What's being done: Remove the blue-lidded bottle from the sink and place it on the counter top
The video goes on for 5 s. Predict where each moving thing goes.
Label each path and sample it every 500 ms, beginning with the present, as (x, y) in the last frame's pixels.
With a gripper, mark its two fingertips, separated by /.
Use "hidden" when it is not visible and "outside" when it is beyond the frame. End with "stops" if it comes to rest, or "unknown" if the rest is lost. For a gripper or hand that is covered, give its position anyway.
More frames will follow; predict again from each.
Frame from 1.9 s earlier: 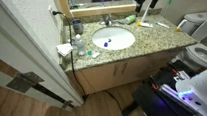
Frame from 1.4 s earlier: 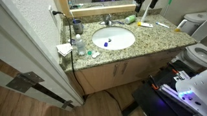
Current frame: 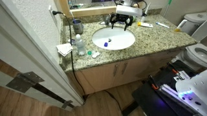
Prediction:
gripper: (124, 30)/(113, 28) (123, 32)/(113, 31) (121, 38)/(111, 37) (120, 38)/(110, 36) (115, 39)/(107, 37) (115, 41)/(107, 38) (115, 43)/(107, 42) (112, 44)/(104, 43) (111, 43)/(103, 42) (111, 43)/(103, 41) (110, 45)/(102, 43)

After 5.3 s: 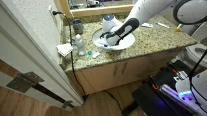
white bottle with blue lid: (107, 42) (107, 42) (108, 42) (108, 41) (108, 41) hidden hidden hidden hidden (103, 35) (104, 30)
gripper: (110, 46)/(103, 44) (109, 46)/(105, 45) (107, 45)/(106, 45) (111, 43)/(106, 43) (115, 42)/(107, 43) (114, 42)/(106, 43) (112, 44)/(107, 44) (110, 44)/(107, 44) (107, 42)/(104, 42) (105, 39)/(101, 38) (108, 32)/(104, 29)

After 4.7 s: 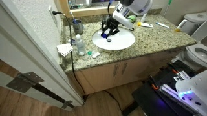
white bottle with blue lid: (103, 35) (104, 27) (104, 24) (103, 18) (101, 15) (97, 17) (95, 24) (93, 25) (90, 26) (87, 32) (86, 33)
gripper: (106, 38)/(102, 35) (109, 31)/(105, 27) (109, 26)/(106, 21) (108, 16)/(107, 10) (103, 14)/(100, 9) (100, 15)/(98, 11) (96, 22)/(94, 18) (93, 23)/(92, 20) (91, 23)/(90, 20) (87, 29)/(86, 26) (86, 30)/(85, 28)

